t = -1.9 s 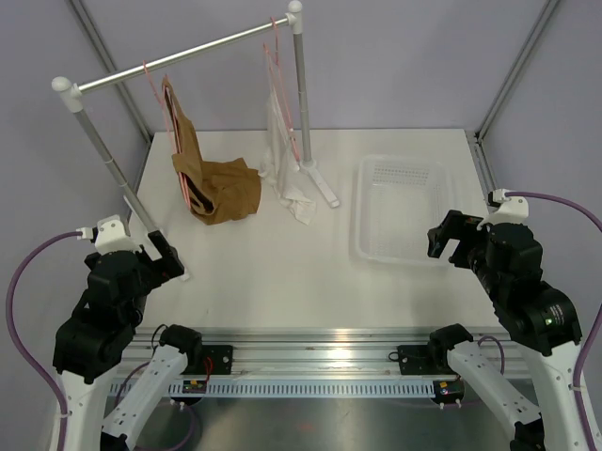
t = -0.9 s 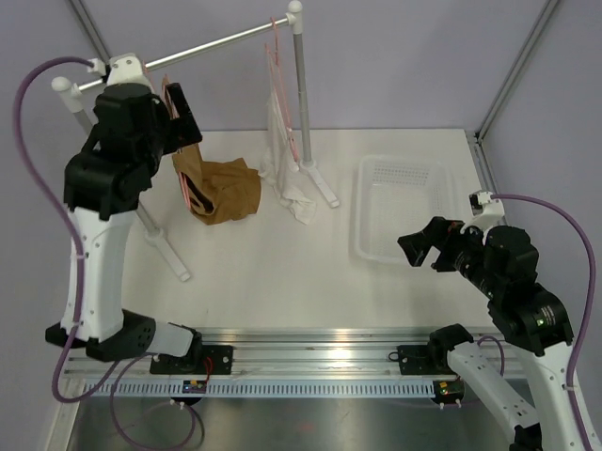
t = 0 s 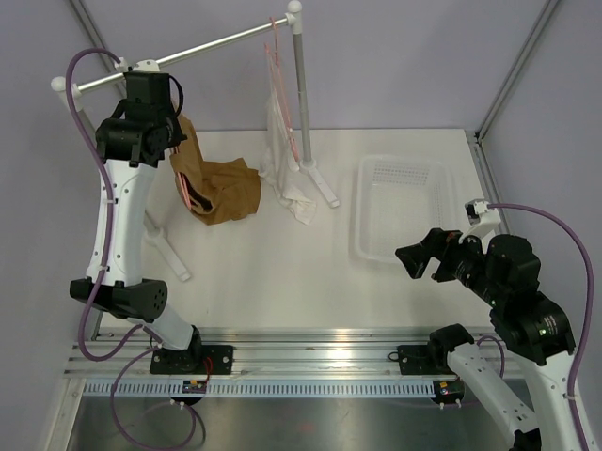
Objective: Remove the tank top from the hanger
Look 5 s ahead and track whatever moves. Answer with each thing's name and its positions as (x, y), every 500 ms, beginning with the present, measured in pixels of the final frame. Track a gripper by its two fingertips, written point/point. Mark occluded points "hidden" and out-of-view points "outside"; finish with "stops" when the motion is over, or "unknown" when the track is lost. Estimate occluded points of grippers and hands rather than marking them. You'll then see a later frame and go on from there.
brown tank top: (214, 177) (212, 179) (212, 195) (215, 215) (234, 236) (253, 249) (261, 252) (264, 252) (265, 250) (266, 253) (269, 263)
pink wire hanger: (171, 135) (169, 136) (169, 153) (178, 182) (224, 232) (269, 258) (283, 263) (279, 264) (263, 264) (272, 243) (254, 197)
robot's left gripper: (166, 136)/(167, 135) (167, 134)/(167, 134) (160, 142)/(160, 142) (175, 187)/(175, 187) (225, 233)/(225, 233) (273, 266)/(273, 266) (287, 262)/(287, 262) (275, 262)/(275, 262) (253, 270)/(254, 270) (257, 262)/(257, 262) (248, 225)/(249, 225)
robot's right gripper: (398, 250)/(429, 247) (399, 250)/(429, 247) (399, 250)/(429, 247) (388, 248)/(416, 242) (363, 236)/(380, 230) (322, 242)/(341, 239) (318, 242)/(337, 240) (326, 236)/(326, 236) (329, 211)/(329, 211) (322, 221)/(322, 221) (314, 230)/(314, 230)

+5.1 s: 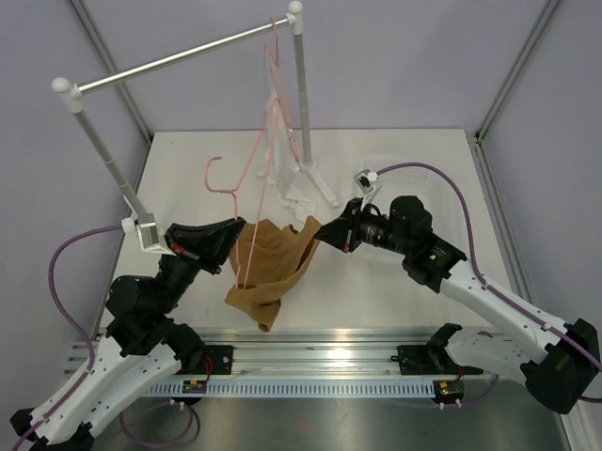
brown tank top: (269, 265) (280, 274) (282, 275) (282, 275) (282, 275) (282, 275) (282, 275) (283, 277) (297, 275) (349, 214) (402, 203)
pink wire hanger: (249, 190) (185, 179) (202, 183) (186, 128) (185, 117) (193, 124) (199, 120) (192, 122) (193, 119) (197, 123) (192, 118)
robot's left gripper: (242, 218)/(242, 218) (187, 198)/(188, 198) (208, 181)/(208, 181) (191, 119)/(191, 119) (185, 106)/(185, 106) (190, 126)/(197, 120) (158, 194)/(189, 180) (157, 244)/(190, 230) (155, 244)/(189, 230) (154, 244)/(187, 231) (150, 245)/(183, 230)
robot's right gripper: (315, 232)/(315, 232) (306, 251)/(320, 243) (305, 256)/(328, 246) (310, 256)/(334, 246) (311, 260)/(332, 249) (304, 267)/(325, 257) (279, 283)/(305, 267) (272, 289)/(290, 275) (292, 256)/(292, 256) (366, 184)/(366, 184) (416, 168)/(416, 168)

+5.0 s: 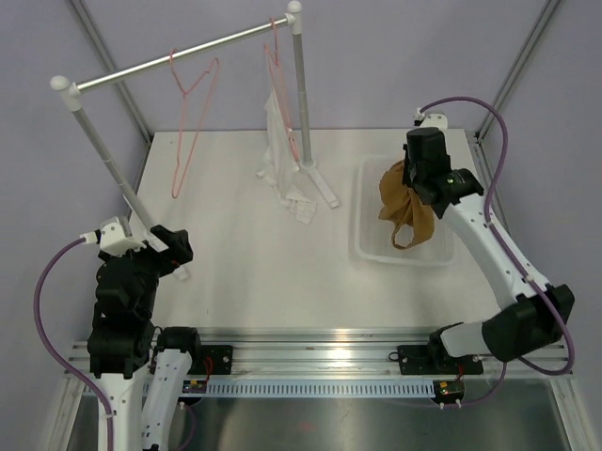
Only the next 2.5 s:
brown tank top: (405, 202) (397, 218) stops
robot's left gripper: (150, 245)/(183, 230) (152, 244)/(185, 229) (155, 241)/(191, 227) (146, 256)/(185, 245) stops
robot's right gripper: (416, 172)/(416, 172) (391, 188)/(425, 193) (421, 206)/(460, 209) (443, 237)/(485, 240) (438, 241)/(479, 244) (436, 239)/(477, 242)

